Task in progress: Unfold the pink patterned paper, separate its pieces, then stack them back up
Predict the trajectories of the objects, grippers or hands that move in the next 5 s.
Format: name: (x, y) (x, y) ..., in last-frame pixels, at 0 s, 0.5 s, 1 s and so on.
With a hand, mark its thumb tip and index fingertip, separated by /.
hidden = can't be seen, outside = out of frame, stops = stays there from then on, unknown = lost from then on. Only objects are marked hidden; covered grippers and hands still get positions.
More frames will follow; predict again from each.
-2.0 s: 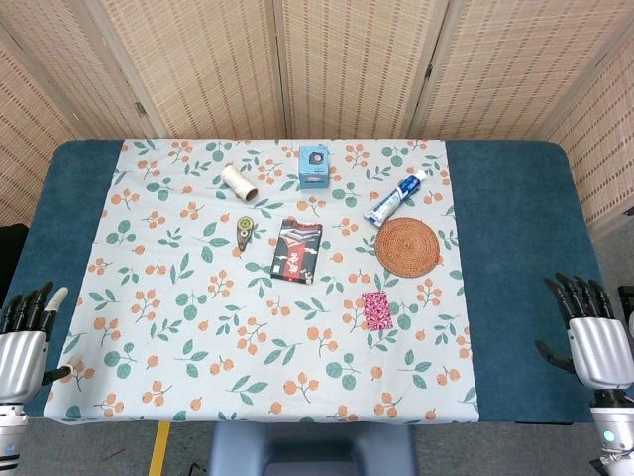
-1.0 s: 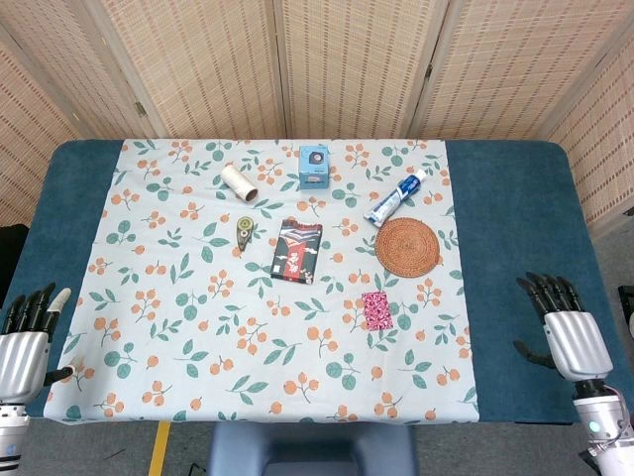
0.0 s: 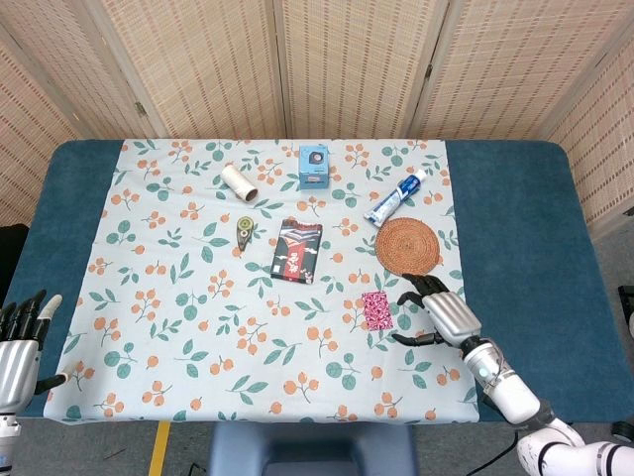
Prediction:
pink patterned paper piece: (376, 310) (376, 310) (376, 310) (376, 311) (377, 325) (382, 346) (386, 357) (386, 365) stops
pink patterned paper piece: (376, 310) (376, 310) (376, 310) (376, 311) (377, 323) (381, 339) (382, 343) stops
right robot hand: (392, 335)/(398, 303) (375, 336)/(382, 306) (369, 330)/(377, 301) (365, 328)/(373, 299) (366, 344)/(373, 312) (373, 362)/(379, 329) (379, 368)/(386, 335) (381, 377)/(386, 344) (380, 374)/(385, 341) (372, 374)/(377, 340) (388, 390)/(393, 355)

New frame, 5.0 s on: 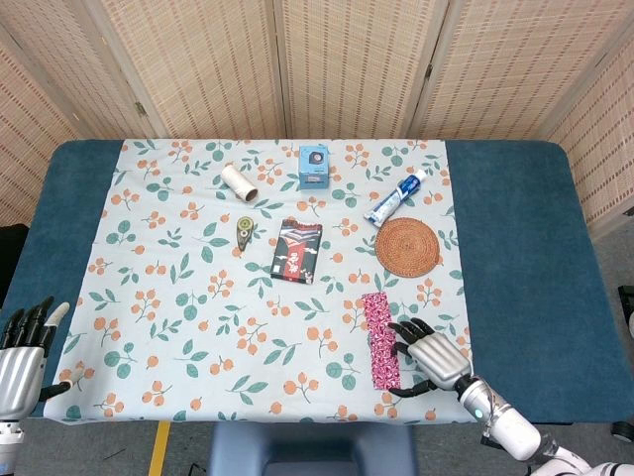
pink patterned paper piece: (386, 368) (379, 371) (379, 371) (378, 370) (374, 369) (371, 369) (370, 369) (366, 368) (364, 368) (362, 368) (352, 366)
left robot hand: (81, 370)/(67, 303) (76, 373)/(62, 306) (74, 374)/(60, 307) (77, 374)/(63, 307) (75, 376)/(61, 310) (74, 377)/(59, 312) (72, 379)/(56, 313) (70, 381)/(54, 316) stops
right robot hand: (388, 390)/(393, 355) (376, 395)/(379, 361) (369, 397)/(371, 361) (384, 401)/(386, 365) (384, 406)/(386, 372) (378, 406)/(381, 372) (379, 405)/(381, 371) (376, 406)/(378, 372) (366, 402)/(368, 367) (372, 404)/(375, 369) (363, 404)/(365, 369)

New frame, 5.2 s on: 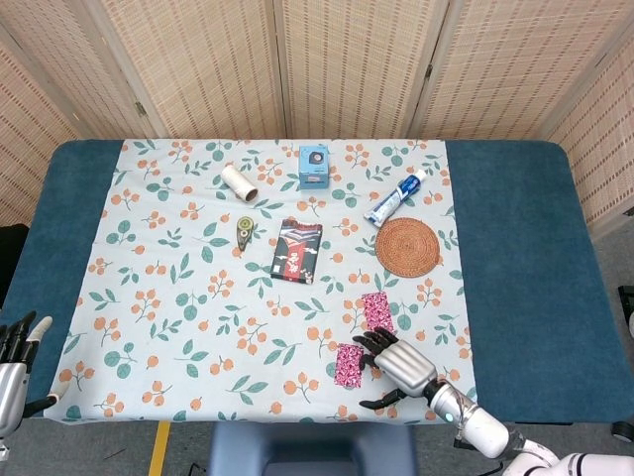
right robot hand: (360, 404)/(362, 369) (380, 384)/(380, 345) (388, 373)/(385, 329) (382, 369)/(381, 329) (382, 376)/(380, 336) (385, 379)/(381, 337) (387, 380)/(379, 334) (382, 373)/(371, 322) (377, 348)/(369, 299) (376, 333)/(369, 288) (376, 332)/(370, 289)

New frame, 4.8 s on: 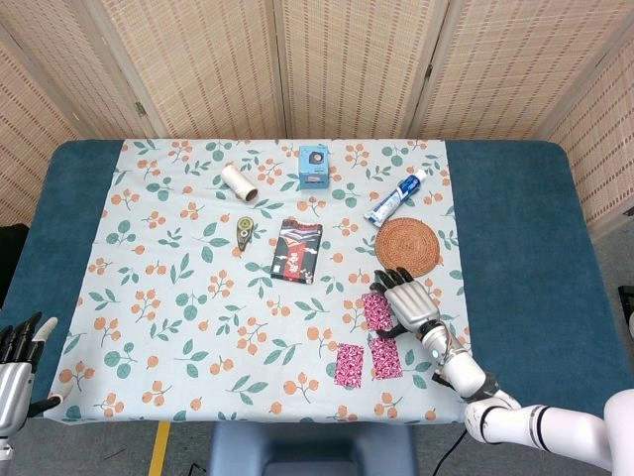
pink patterned paper piece: (376, 311) (376, 311) (376, 311) (378, 311) (373, 322) (362, 345) (351, 360) stops
right robot hand: (376, 332)/(371, 289) (375, 332)/(369, 290) (375, 331)/(370, 290) (377, 331)/(372, 290) (373, 342)/(368, 303) (364, 364)/(358, 326) (353, 379)/(347, 341) (351, 383)/(346, 344) (352, 384)/(347, 345) (350, 386)/(343, 342) (355, 387)/(346, 337)

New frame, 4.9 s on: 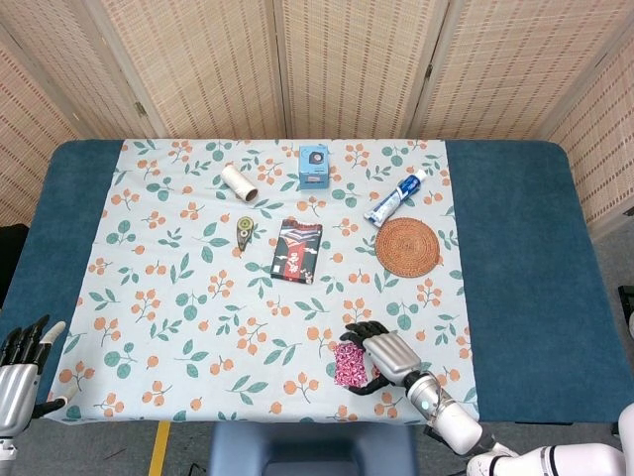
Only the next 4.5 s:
pink patterned paper piece: (385, 358) (385, 358) (385, 358) (385, 358) (385, 358) (386, 360) (382, 360) (361, 364) (348, 366) (348, 365)
right robot hand: (349, 388)/(340, 338) (381, 383)/(372, 332) (386, 384)/(377, 334) (385, 383)/(377, 334) (384, 382)/(378, 336) (386, 383)/(380, 338) (381, 381)/(376, 339) (360, 386)/(356, 343) (347, 387)/(342, 346) (347, 387)/(340, 343)

